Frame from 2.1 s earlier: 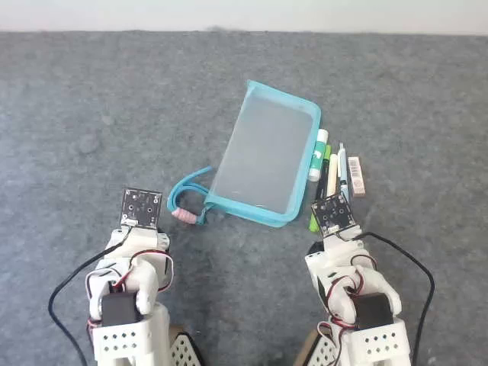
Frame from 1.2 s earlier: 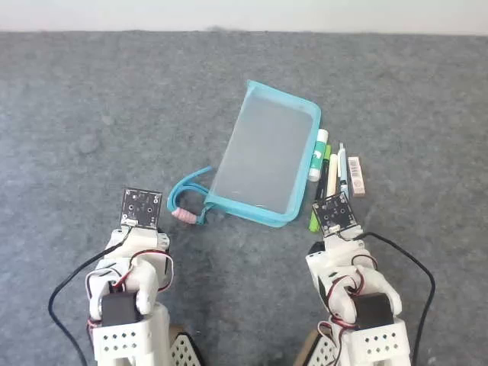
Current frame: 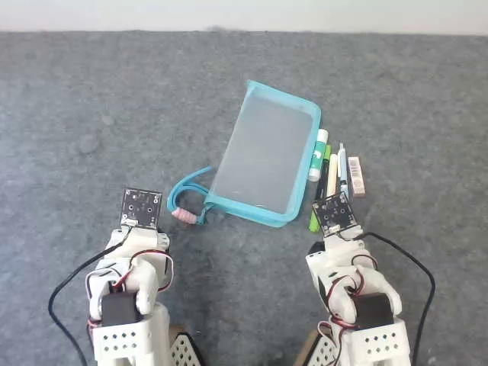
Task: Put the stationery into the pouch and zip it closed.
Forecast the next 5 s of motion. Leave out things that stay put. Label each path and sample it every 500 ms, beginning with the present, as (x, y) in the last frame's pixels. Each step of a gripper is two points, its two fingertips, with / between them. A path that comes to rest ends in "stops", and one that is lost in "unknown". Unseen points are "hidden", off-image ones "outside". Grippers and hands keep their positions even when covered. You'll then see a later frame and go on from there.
left gripper: (146, 241)/(154, 242) (146, 241)/(154, 242) (146, 241)/(154, 242) (146, 241)/(154, 242) (146, 241)/(154, 242) (131, 243)/(138, 244) (116, 249)/(123, 249) (102, 256)/(109, 255) (88, 262)/(96, 261) stops
right gripper: (317, 245)/(325, 242) (317, 245)/(325, 242) (317, 245)/(325, 242) (317, 245)/(325, 242) (317, 245)/(325, 242) (314, 244)/(321, 239) (280, 239)/(286, 228) (239, 233)/(242, 216) (199, 227)/(199, 203) (190, 225)/(188, 204) (190, 220)/(189, 208)

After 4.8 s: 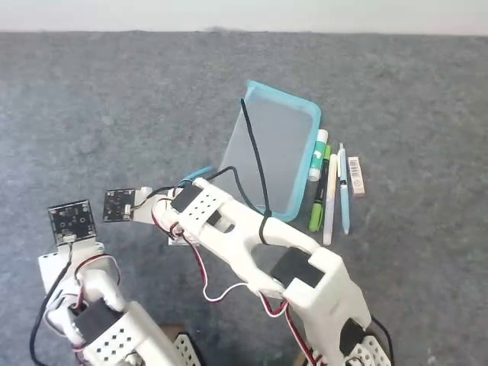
blue mesh zipper pouch: (265, 154) (266, 156) (275, 140) (283, 153) (283, 150) stops
green and white glue stick: (318, 155) (318, 155) (322, 155) (329, 152) stops
right gripper: (189, 223)/(188, 208) (191, 216)/(191, 209) (218, 198)/(216, 191) (250, 220)/(243, 216) (245, 215)/(241, 202) (234, 206)/(246, 189) (237, 205)/(257, 197) (240, 214)/(262, 209) (242, 229)/(261, 224) (244, 236)/(252, 233) (272, 226)/(281, 224)

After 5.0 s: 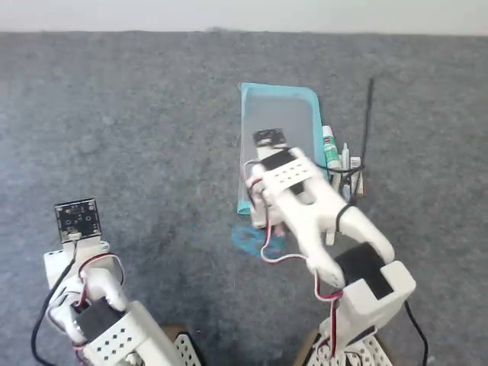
left gripper: (90, 262)/(98, 260) (90, 262)/(98, 260) (94, 259)/(101, 259) (94, 259)/(101, 259) (94, 259)/(101, 259) (94, 259)/(101, 259) (94, 259)/(101, 259) (97, 257)/(105, 256) (106, 251)/(114, 251) (153, 204)/(183, 217) (184, 174)/(228, 192)
right gripper: (272, 226)/(281, 224) (275, 232)/(287, 226) (278, 239)/(294, 222) (270, 239)/(285, 223) (266, 239)/(282, 223) (267, 238)/(281, 225) (269, 238)/(279, 229) (271, 231)/(278, 225) (273, 215)/(280, 209) (272, 199)/(278, 192) (269, 193)/(276, 186)

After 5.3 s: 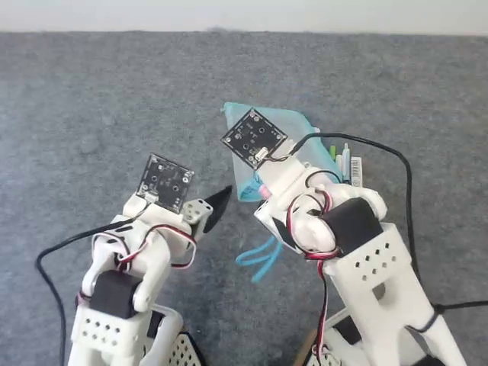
blue mesh zipper pouch: (280, 153) (281, 150) (281, 151) (281, 150) (278, 150) (270, 150) (261, 152) (254, 154) (257, 155) (260, 156) (264, 156)
left gripper: (188, 171)/(232, 185) (202, 167)/(244, 187) (204, 169)/(247, 190) (207, 173)/(247, 194) (209, 175)/(236, 189) (212, 178)/(223, 184) (201, 174)/(209, 177) (191, 171)/(198, 173) (196, 179)/(203, 181) (202, 186)/(210, 189) (209, 189)/(217, 192)
right gripper: (267, 198)/(274, 191) (258, 206)/(265, 199) (257, 205)/(264, 198) (252, 209)/(258, 202) (249, 215)/(255, 207) (253, 225)/(259, 217) (281, 217)/(288, 210) (306, 212)/(313, 203) (293, 232)/(302, 216) (275, 240)/(287, 220) (256, 218)/(269, 201)

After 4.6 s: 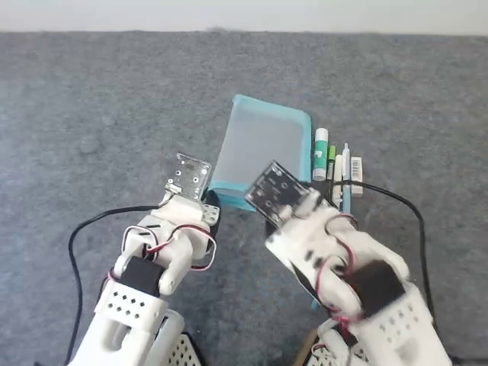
blue mesh zipper pouch: (262, 156) (265, 156) (265, 156) (264, 157) (264, 163) (263, 179) (255, 181) (252, 179) (249, 176) (237, 171) (225, 167)
left gripper: (204, 187)/(212, 190) (210, 189)/(218, 192) (210, 189)/(218, 192) (210, 188)/(217, 192) (210, 188)/(228, 195) (207, 191)/(239, 207) (197, 191)/(208, 197) (196, 186)/(205, 191) (194, 181)/(201, 185) (183, 178)/(190, 184) (171, 175)/(178, 182)
right gripper: (268, 231)/(282, 213) (252, 215)/(265, 198) (255, 208)/(267, 193) (258, 199)/(267, 189) (263, 198)/(268, 192) (265, 216)/(269, 210) (254, 224)/(263, 207) (269, 226)/(280, 208) (284, 227)/(297, 208) (310, 207)/(327, 194) (337, 187)/(357, 181)

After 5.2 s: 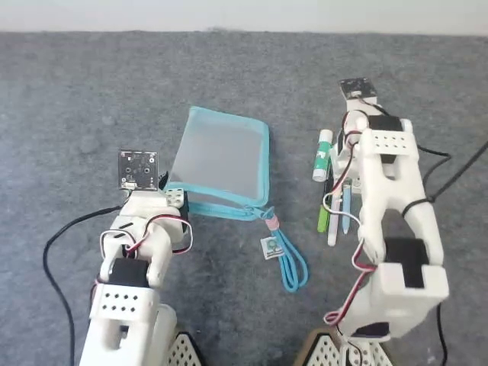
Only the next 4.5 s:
blue mesh zipper pouch: (220, 165) (220, 165) (220, 165) (220, 165) (220, 165) (221, 164) (230, 166) (237, 166) (242, 162) (247, 159)
eraser with barcode sleeve: (356, 176) (356, 176) (356, 176) (357, 176) hidden hidden (290, 206) (256, 235) hidden hidden
left gripper: (166, 174)/(173, 181) (166, 174)/(173, 181) (166, 174)/(173, 181) (166, 174)/(173, 181) (166, 174)/(173, 181) (168, 172)/(175, 180) (177, 172)/(184, 180) (183, 173)/(189, 181) (192, 172)/(199, 180) (200, 172)/(206, 179)
right gripper: (348, 179)/(369, 175) (350, 178)/(372, 176) (350, 178)/(371, 177) (349, 178)/(368, 177) (350, 177)/(364, 175) (340, 179)/(353, 174) (291, 215)/(301, 205) (260, 240)/(266, 228) (253, 218)/(261, 207) (248, 200)/(256, 190)

